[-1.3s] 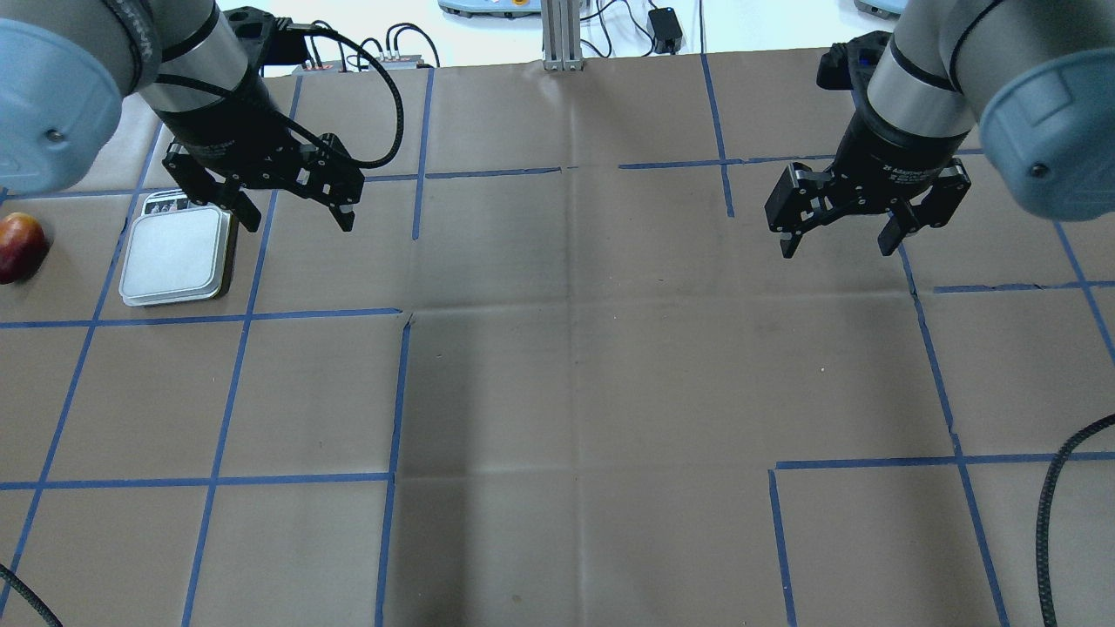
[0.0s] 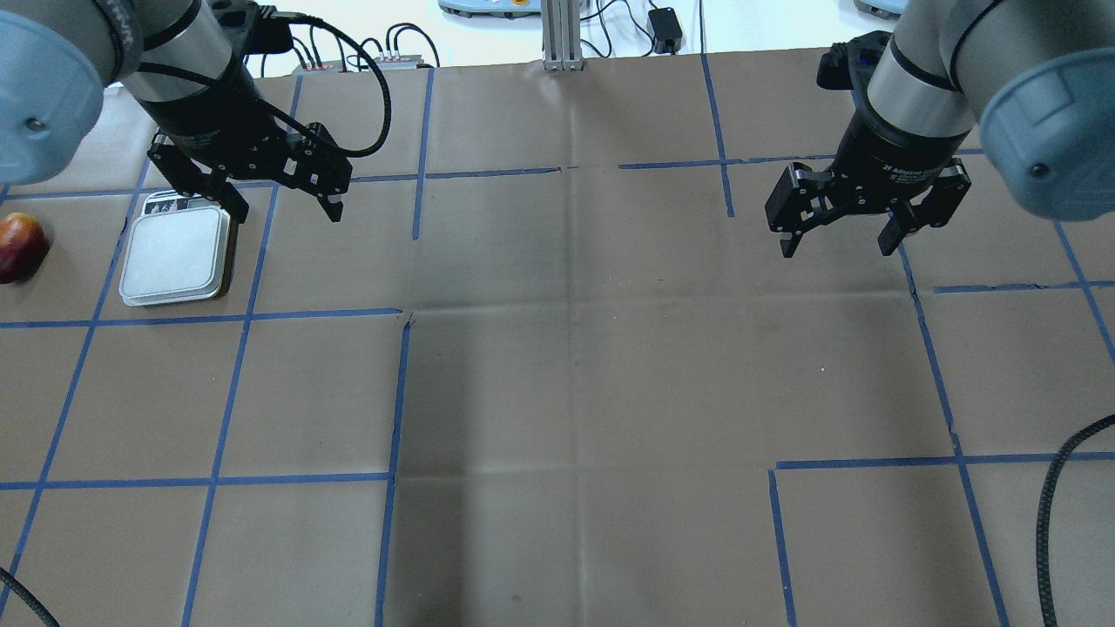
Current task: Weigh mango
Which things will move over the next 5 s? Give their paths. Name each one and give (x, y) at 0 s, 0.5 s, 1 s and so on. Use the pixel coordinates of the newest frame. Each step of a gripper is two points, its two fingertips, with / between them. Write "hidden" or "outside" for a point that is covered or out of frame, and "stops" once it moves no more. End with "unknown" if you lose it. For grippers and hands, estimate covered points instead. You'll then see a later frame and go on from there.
robot's left gripper: (250, 218)/(336, 216) (213, 207)/(298, 201) (85, 208)/(165, 198) outside/(25, 230) outside outside outside/(2, 232) outside/(35, 250) outside/(45, 252) (2, 253)/(44, 251) outside/(30, 245)

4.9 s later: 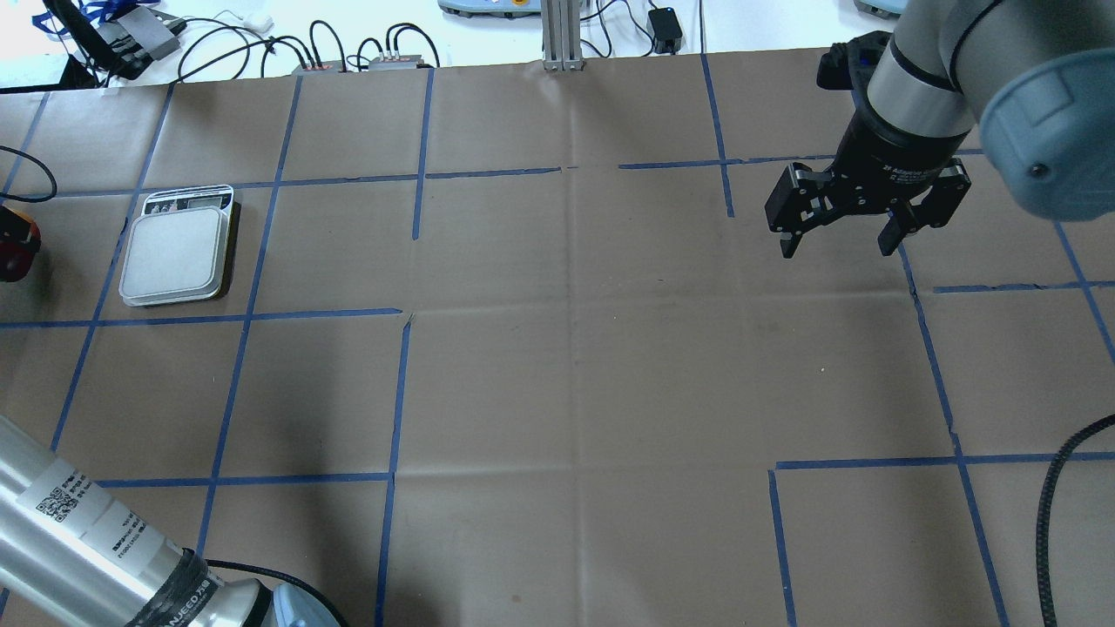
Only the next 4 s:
red mango: (12, 244) (6, 204) (63, 207) (130, 216) (161, 226) stops
robot's left gripper: outside/(34, 248) outside/(17, 210) (61, 179)/(102, 176) (130, 213)/(170, 208) (151, 231)/(190, 227) (116, 213)/(174, 208) (92, 176)/(163, 167) (212, 159)/(293, 149) (277, 185)/(361, 173)

